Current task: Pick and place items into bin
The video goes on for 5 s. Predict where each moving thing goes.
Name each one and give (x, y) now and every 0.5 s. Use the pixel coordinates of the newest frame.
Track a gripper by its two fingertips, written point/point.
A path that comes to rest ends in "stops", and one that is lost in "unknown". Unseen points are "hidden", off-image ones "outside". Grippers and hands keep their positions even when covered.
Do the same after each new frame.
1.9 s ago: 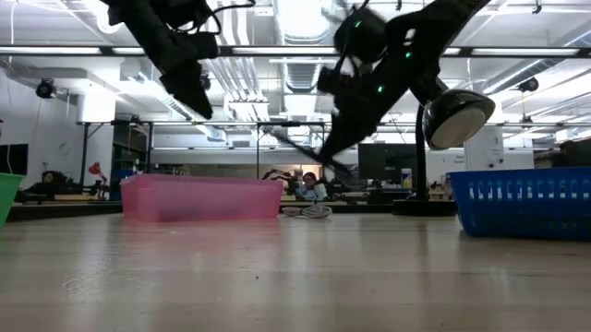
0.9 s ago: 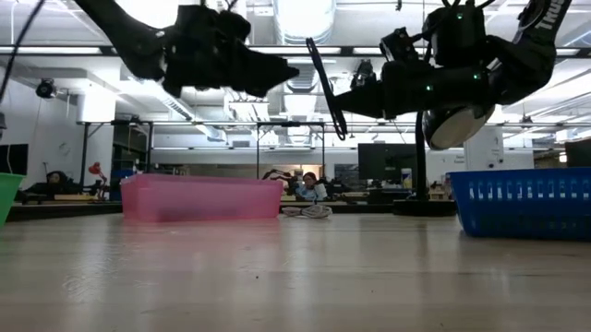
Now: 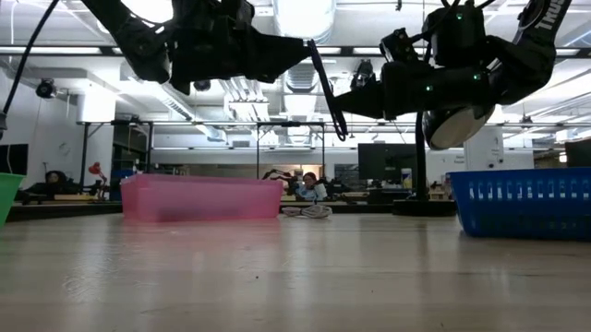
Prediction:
black coiled cable: (328, 90) (329, 90) (329, 93) (328, 94) (327, 93) (326, 90) (324, 84) (323, 82) (324, 84) (320, 80) (295, 105)
robot's left gripper: (308, 50)/(301, 44) (311, 57)/(309, 52) (310, 62)/(309, 59) (314, 56)/(308, 52) (325, 48)/(320, 43) (326, 57)/(323, 53) (327, 62)/(324, 58) (331, 66)/(331, 66) (331, 68)/(331, 68) (329, 63)/(329, 63) (302, 98)/(303, 98)

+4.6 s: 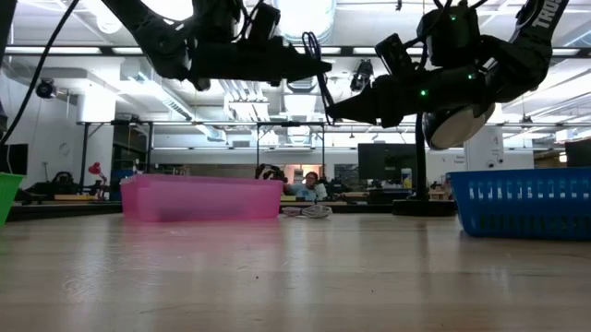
black coiled cable: (319, 78) (289, 112) (247, 141) (222, 160) (223, 166) (204, 180) (183, 211) stops
robot's left gripper: (327, 67)/(327, 67) (297, 104)/(298, 104) (252, 128)/(253, 128) (228, 147)/(229, 148) (227, 146)/(231, 149) (228, 148)/(232, 151) (243, 148)/(249, 151) (244, 149)/(249, 152) (287, 134)/(288, 135) (309, 152)/(310, 156) (315, 184)/(313, 192)
robot's right gripper: (324, 111)/(326, 111) (324, 115)/(327, 113) (324, 116)/(327, 114) (324, 116)/(327, 114) (324, 116)/(327, 114) (324, 116)/(327, 114) (325, 121)/(328, 119) (320, 137)/(324, 136) (318, 137)/(323, 138) (348, 94)/(350, 97) (363, 91)/(363, 93)

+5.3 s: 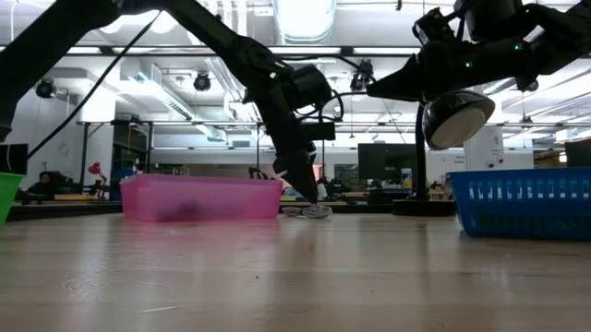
robot's left gripper: (313, 192)/(311, 200) (313, 196)/(311, 202) (315, 181)/(314, 182) (308, 199)/(307, 198) (311, 183)/(316, 180) (301, 196)/(318, 192) (297, 201)/(317, 193) (289, 196)/(301, 188) (293, 193)/(296, 190) (301, 197)/(299, 197) (307, 197)/(314, 196)
robot's right gripper: (363, 91)/(364, 93) (363, 90)/(364, 92) (364, 90)/(364, 92) (363, 90)/(364, 92) (364, 92)/(364, 94) (380, 87)/(380, 92) (395, 81)/(393, 86) (395, 84)/(394, 88) (395, 85)/(394, 88) stops

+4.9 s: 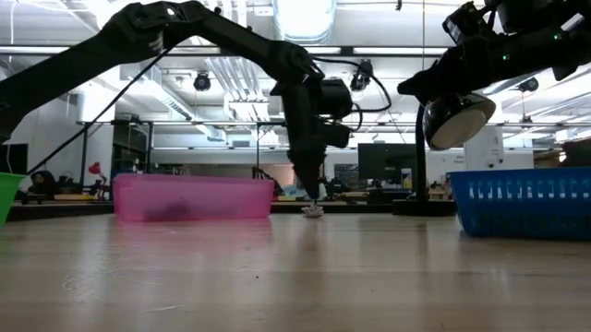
robot's left gripper: (310, 196)/(310, 197) (323, 193)/(344, 187) (304, 199)/(327, 195) (298, 201)/(322, 198) (305, 200)/(328, 192) (313, 152)/(332, 142) (293, 186)/(317, 184) (311, 201)/(336, 196) (298, 199)/(323, 197) (297, 212)/(322, 208) (299, 212)/(317, 209)
robot's right gripper: (397, 89)/(395, 92) (397, 89)/(395, 92) (398, 95)/(396, 97) (398, 95)/(396, 97) (399, 96)/(396, 98) (400, 99)/(397, 101) (401, 103)/(399, 106) stops

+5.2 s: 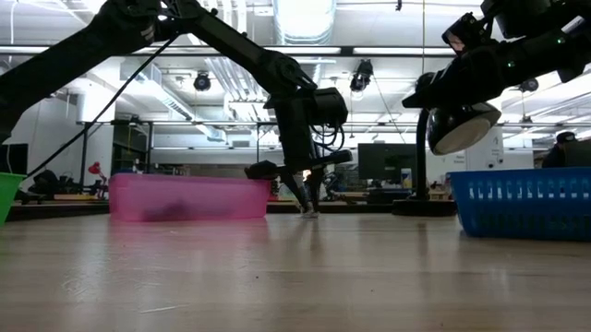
white coiled cable: (309, 212) (317, 201) (322, 187) (305, 152) (278, 120) (243, 117) (206, 136) (192, 167) (195, 191) (197, 207) (200, 210)
robot's left gripper: (306, 211)/(311, 210) (311, 209)/(311, 209) (317, 179)/(318, 179) (303, 152)/(303, 152) (277, 115)/(277, 115) (236, 113)/(236, 113) (195, 133)/(195, 133) (184, 167)/(184, 167) (192, 186)/(192, 186) (190, 194)/(190, 194) (188, 193)/(192, 194)

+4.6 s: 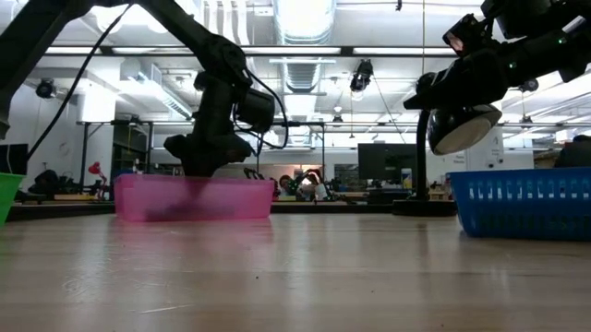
robot's left gripper: (190, 194)/(190, 194) (189, 189)/(194, 190) (202, 159)/(207, 157) (286, 105)/(288, 102) (232, 63)/(227, 57) (165, 60)/(155, 53) (145, 76)/(134, 71) (147, 99)/(147, 99) (148, 106)/(147, 106) stops
robot's right gripper: (405, 106)/(402, 107) (405, 106)/(402, 107) (405, 106)/(402, 107) (405, 106)/(402, 107) (404, 106)/(402, 108) (404, 105)/(401, 107) (404, 106)/(401, 107) (406, 106)/(402, 109) (432, 72)/(432, 72) (469, 61)/(469, 61) (486, 70)/(486, 70)

